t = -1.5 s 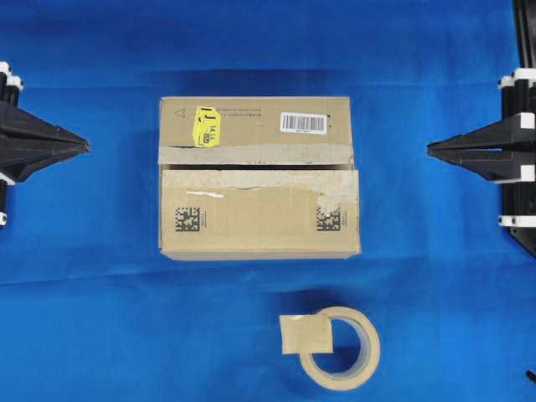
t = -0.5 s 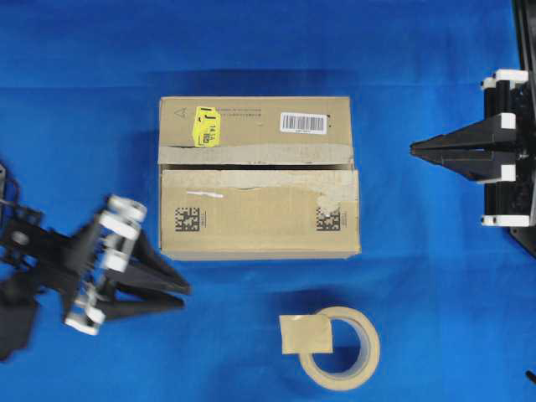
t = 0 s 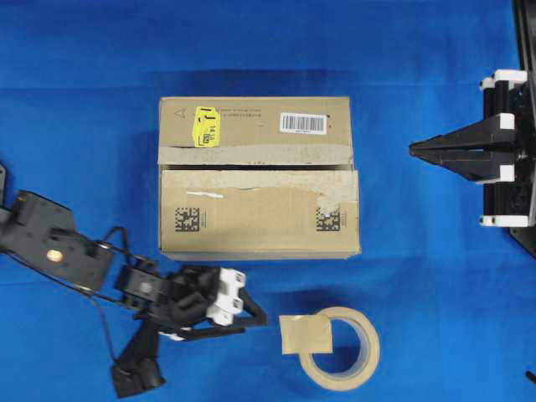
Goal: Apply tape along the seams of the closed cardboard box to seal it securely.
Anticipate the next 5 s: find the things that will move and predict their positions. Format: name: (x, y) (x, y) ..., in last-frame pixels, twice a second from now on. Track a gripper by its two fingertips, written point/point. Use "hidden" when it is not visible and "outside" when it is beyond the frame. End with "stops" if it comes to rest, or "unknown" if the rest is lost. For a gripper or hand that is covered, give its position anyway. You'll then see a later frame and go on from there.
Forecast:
piece of beige tape: (306, 334) (307, 334) (308, 334) (318, 335) (343, 334) (340, 307) (300, 221) (276, 177) (264, 165) (262, 164) (260, 163)
left gripper: (267, 320)/(246, 330) (279, 322)/(267, 330) (290, 324)/(289, 330) (310, 326)/(308, 332) (336, 325)/(334, 330) (331, 297)/(330, 303) (286, 211)/(286, 217) (263, 168)/(262, 173) (251, 156)/(250, 162) (247, 155)/(246, 161) (244, 154)/(243, 159)
right gripper: (410, 147)/(410, 152) (408, 149)/(408, 155) (407, 151)/(407, 157) (407, 153)/(407, 159) (407, 157)/(407, 163) (407, 161)/(407, 167) (406, 161)/(406, 166) (399, 164)/(399, 169) (379, 162)/(378, 172) (339, 153)/(338, 175) (299, 143)/(297, 177)

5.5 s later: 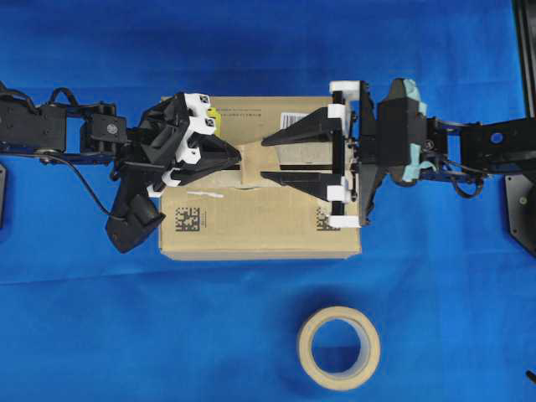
piece of beige tape: (259, 162) (260, 163) (259, 164) (255, 166) (252, 167) (251, 167) stops
left gripper: (241, 154)/(240, 159) (241, 156)/(240, 161) (241, 157)/(240, 162) (238, 160)/(237, 165) (239, 155)/(231, 166) (247, 144)/(227, 163) (242, 144)/(221, 161) (237, 143)/(215, 159) (240, 146)/(225, 158) (244, 149)/(240, 156) (244, 153)/(244, 157)
right gripper: (261, 142)/(260, 174) (250, 152)/(249, 180) (249, 151)/(248, 169) (250, 154)/(250, 171) (250, 154)/(250, 171) (251, 154)/(250, 171) (251, 154)/(250, 171) (252, 154)/(251, 171) (253, 150)/(252, 163) (254, 145)/(254, 153) (253, 146)/(253, 151)

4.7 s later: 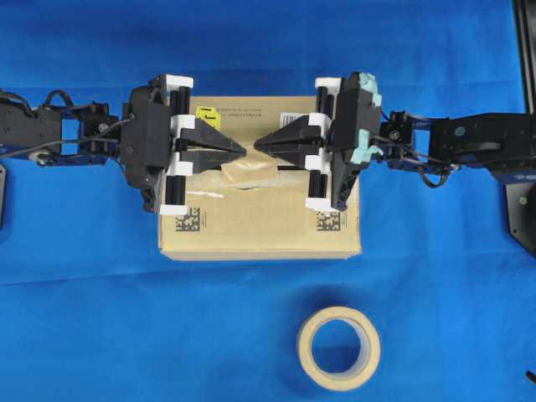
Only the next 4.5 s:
left gripper: (246, 150)/(246, 155) (242, 154)/(242, 159) (238, 159)/(238, 163) (242, 159)/(242, 164) (247, 166)/(247, 171) (250, 178)/(250, 182) (241, 178)/(241, 182) (225, 175)/(225, 180) (199, 165)/(199, 169) (133, 160)/(133, 165)
right gripper: (255, 143)/(255, 148) (252, 148)/(252, 152) (249, 152)/(249, 157) (253, 152)/(253, 156) (252, 155)/(252, 160) (250, 168)/(250, 174) (260, 180)/(260, 185) (272, 179)/(272, 184) (312, 167)/(312, 172) (382, 168)/(382, 173)

